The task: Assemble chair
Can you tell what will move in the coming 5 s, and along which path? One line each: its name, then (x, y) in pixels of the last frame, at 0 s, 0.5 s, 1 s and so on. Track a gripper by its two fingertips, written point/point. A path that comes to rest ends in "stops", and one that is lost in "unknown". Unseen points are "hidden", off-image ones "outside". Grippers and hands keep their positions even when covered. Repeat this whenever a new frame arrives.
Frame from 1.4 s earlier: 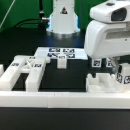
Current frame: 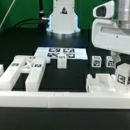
white chair seat: (108, 87) (108, 87) (108, 87) (108, 87) (108, 87) (108, 87) (104, 86) (98, 84) (99, 85) stops
white chair leg: (124, 79) (124, 79) (124, 79) (124, 79) (124, 79) (124, 79) (121, 79) (113, 77) (114, 78) stops
gripper: (122, 69)/outside (113, 69)/outside (111, 71)/outside (113, 72)/outside (116, 73)/outside (121, 71)/outside (119, 70)/outside (110, 68)/(121, 71) (104, 63)/(129, 68) (98, 55)/(127, 58) (91, 50)/(118, 52)

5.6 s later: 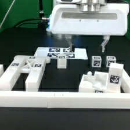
white chair leg: (62, 61) (62, 61) (62, 61) (62, 61) (62, 61) hidden hidden hidden hidden (72, 55) (74, 56)
gripper: (74, 51)/(97, 52) (47, 57)/(68, 58) (49, 59)/(70, 59) (51, 57)/(71, 57) (52, 58)/(72, 58) (52, 60)/(71, 60) (52, 61)/(71, 61) (58, 61)/(67, 61) (61, 57)/(70, 58) (63, 56)/(72, 56) (70, 48)/(80, 48)

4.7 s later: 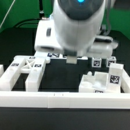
white chair leg: (115, 78) (115, 78) (115, 78) (115, 78) (115, 78) (114, 78) (114, 78) (116, 77) (116, 75) stops
white chair leg: (72, 55) (75, 57) (78, 59) (80, 61) (82, 63) (85, 65) (89, 69) (90, 72) (88, 73) (88, 74) (88, 74)
gripper: (66, 56)/(75, 57) (70, 50)/(80, 51) (72, 51)/(83, 51) (74, 52)/(86, 52) (76, 51)/(88, 51) (83, 54)/(95, 54) (84, 58)/(95, 58) (84, 61)/(96, 61) (82, 61)/(100, 62) (76, 59)/(102, 60) (73, 55)/(101, 56)

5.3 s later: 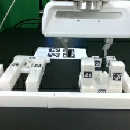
white chair seat: (100, 84) (100, 84) (100, 84) (100, 84) (100, 84) (102, 84) (105, 84) (107, 84) stops
white chair leg: (116, 75) (116, 75) (116, 75) (116, 75) (116, 75) (118, 76) (121, 76) (123, 76) stops
white chair leg: (88, 74) (88, 74) (88, 74) (88, 74) (89, 74) (90, 73) (91, 73) (95, 73) (96, 72) stops
gripper: (72, 57)/(99, 57) (73, 57)/(100, 57) (70, 63)/(97, 62) (80, 64)/(97, 64) (82, 64)/(94, 64) (86, 63)/(97, 66) (90, 62)/(98, 67) (96, 63)/(100, 67) (99, 62)/(103, 69) (94, 62)/(109, 70) (87, 64)/(111, 69)

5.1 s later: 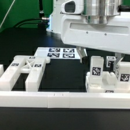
white chair leg: (96, 72) (96, 72) (97, 72) (97, 72) (97, 73) (97, 74) (97, 75) stops
gripper: (87, 64)/(111, 69) (85, 65)/(112, 67) (89, 65)/(107, 66) (91, 65)/(103, 66) (92, 65)/(101, 68) (93, 66)/(99, 69) (94, 67)/(98, 70) (90, 65)/(107, 71) (84, 67)/(110, 70) (82, 69)/(110, 69) (84, 69)/(109, 68)

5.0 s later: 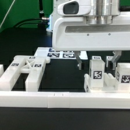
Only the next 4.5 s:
gripper: (84, 69)/(109, 68) (90, 69)/(103, 69) (90, 68)/(101, 70) (93, 68)/(100, 71) (96, 68)/(98, 71) (94, 65)/(105, 72) (89, 66)/(110, 72) (85, 68)/(112, 70) (87, 68)/(109, 69) (92, 68)/(103, 69)

